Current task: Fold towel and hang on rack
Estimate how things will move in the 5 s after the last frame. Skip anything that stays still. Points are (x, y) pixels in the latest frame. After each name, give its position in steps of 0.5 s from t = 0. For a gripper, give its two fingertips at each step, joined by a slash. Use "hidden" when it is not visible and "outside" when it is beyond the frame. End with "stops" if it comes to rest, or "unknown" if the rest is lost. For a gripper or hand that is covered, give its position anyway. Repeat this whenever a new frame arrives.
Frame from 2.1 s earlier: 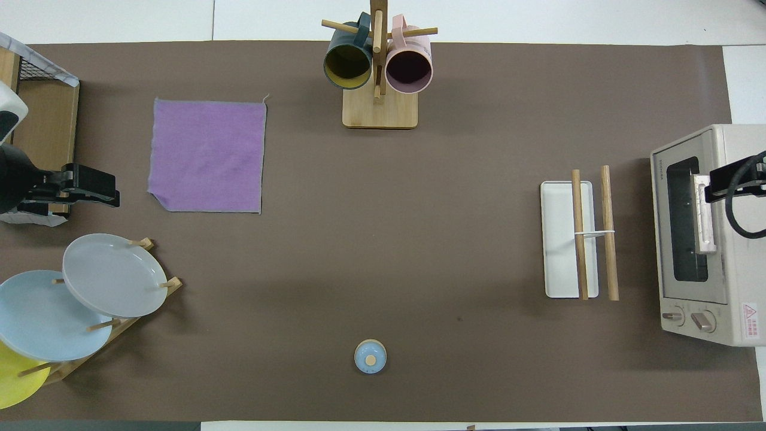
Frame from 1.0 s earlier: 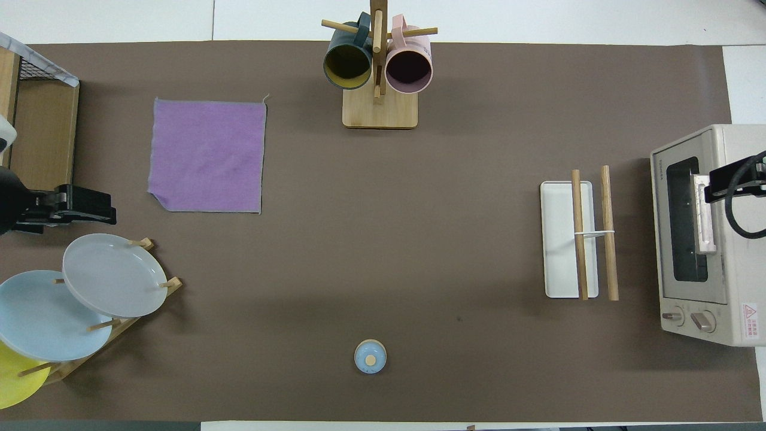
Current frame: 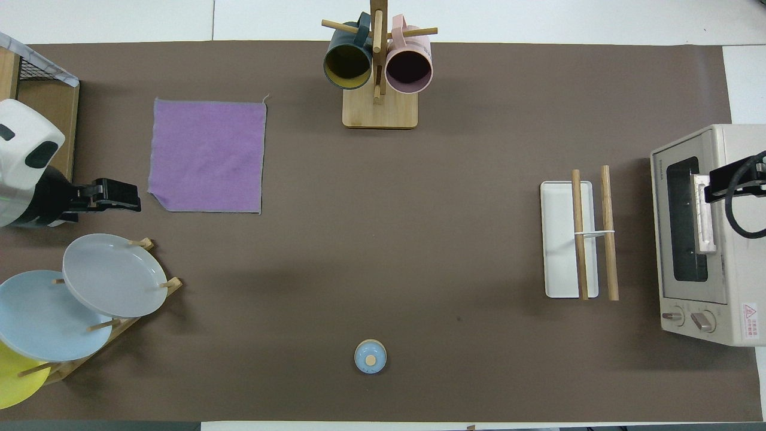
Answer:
purple and grey towel: (208, 156) (208, 156) (208, 156) (208, 156) (208, 156) (208, 156) (208, 156) (211, 154) (240, 163) stops
robot's left gripper: (134, 205)/(75, 215) (165, 176)/(123, 189) (166, 186)/(130, 202) (170, 189)/(144, 203) (167, 189)/(147, 199) (157, 195)/(155, 195) (156, 194)/(155, 195) (174, 170)/(173, 170) (258, 200)/(258, 199) (260, 202)/(248, 196) (262, 196)/(220, 183)

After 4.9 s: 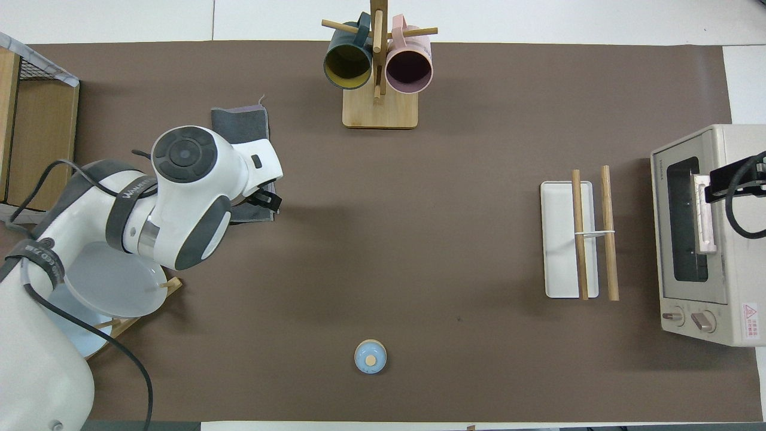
purple and grey towel: (243, 164) (243, 164) (243, 164) (243, 164) (247, 164) (247, 160) (251, 168) (305, 189) (349, 216) (389, 220) (388, 219)
robot's left gripper: (265, 200)/(225, 184) (232, 180)/(195, 178) (241, 187)/(211, 189) (241, 189)/(219, 191) (232, 191)/(229, 191) (230, 182)/(230, 182) (244, 172)/(244, 172) (292, 178)/(291, 179) (345, 193)/(346, 194) (381, 198)/(381, 200) (381, 197)/(382, 199)
robot's right gripper: outside/(712, 195) outside/(712, 195) outside/(713, 195) outside/(713, 196) outside/(704, 201) (749, 206)/(684, 202) (679, 227)/(631, 189) (606, 215)/(592, 150) (452, 230)/(449, 164) (430, 239)/(433, 174) (417, 242)/(419, 180)

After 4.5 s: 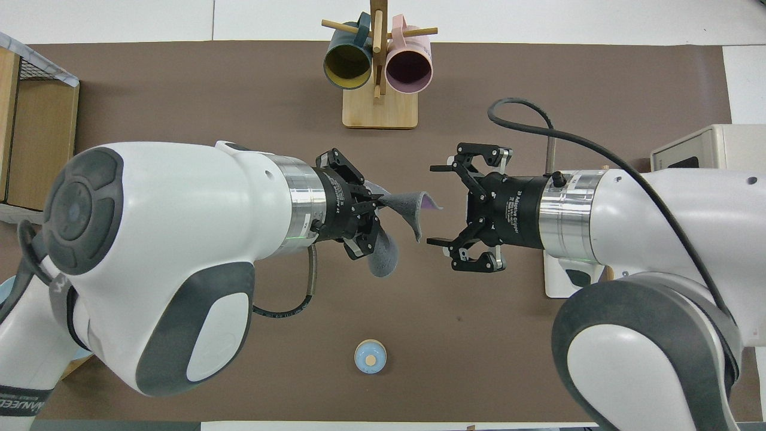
purple and grey towel: (389, 220) (388, 219) (387, 219) (387, 218) (407, 223) (487, 248) (553, 247) (592, 238) (608, 237) (593, 241) (586, 243)
robot's left gripper: (380, 199)/(380, 200) (381, 197)/(381, 199) (386, 201)/(387, 202) (386, 201)/(387, 202) (378, 187)/(390, 218) (307, 145)/(314, 207) (236, 147)/(218, 201) (191, 170)/(143, 197) (146, 196)/(79, 201) (157, 201)/(92, 203) (148, 196)/(84, 202)
robot's right gripper: (430, 238)/(434, 173) (418, 243)/(420, 181) (406, 219)/(406, 179) (402, 200)/(402, 198) (410, 213)/(410, 212) (491, 231)/(490, 230) (583, 232)/(582, 232) (639, 227)/(638, 227) (654, 229)/(652, 229) (671, 232)/(648, 228) (704, 232)/(646, 224)

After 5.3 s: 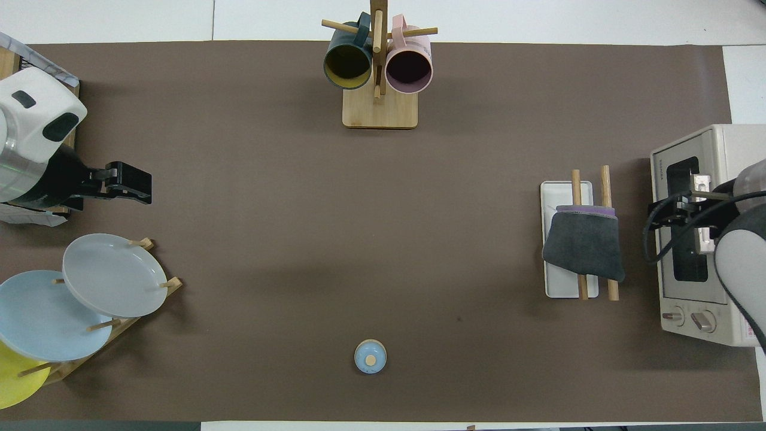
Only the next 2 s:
robot's right gripper: (759, 233)/(692, 224) outside/(697, 224) (757, 210)/(686, 204) (762, 205)/(690, 199) outside/(697, 197)

